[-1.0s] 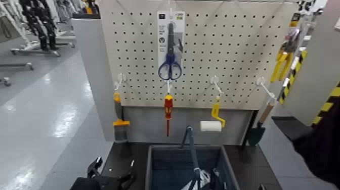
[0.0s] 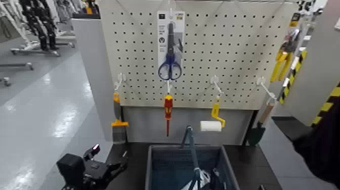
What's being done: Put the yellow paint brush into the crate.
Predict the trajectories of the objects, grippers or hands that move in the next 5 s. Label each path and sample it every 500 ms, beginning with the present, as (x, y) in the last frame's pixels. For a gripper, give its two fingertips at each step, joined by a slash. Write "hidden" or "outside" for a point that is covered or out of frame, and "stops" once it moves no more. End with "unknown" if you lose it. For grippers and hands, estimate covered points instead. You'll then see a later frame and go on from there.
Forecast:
yellow and gray paint brush: (119, 119) (127, 115) (122, 117) (126, 116) (123, 116) (122, 117) (123, 117) (129, 117) (132, 116) (131, 115) (133, 112)
robot's left gripper: (100, 149)/(127, 155) (90, 137)/(115, 144) (90, 125)/(112, 135) (94, 119)/(114, 128) (102, 113)/(119, 123) (111, 109)/(126, 120) (119, 106)/(132, 116) (129, 108)/(134, 112) (131, 109)/(132, 110) (130, 108)/(132, 109) (132, 104)/(134, 105)

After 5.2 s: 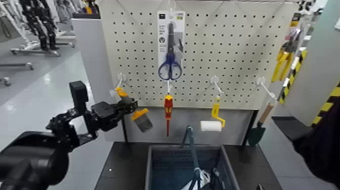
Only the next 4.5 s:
yellow and gray paint brush: (135, 110) (147, 112) (165, 126) (171, 144) (178, 161) (184, 179) (179, 186) (177, 189) stops
robot's left gripper: (134, 102)/(136, 103) (145, 102)/(146, 103) (162, 116)/(163, 117) (168, 134)/(169, 135) (173, 151)/(174, 151) (176, 155)/(185, 154) (159, 139)/(177, 142) (130, 128)/(154, 135) (114, 139)/(141, 146) (109, 146)/(138, 155)

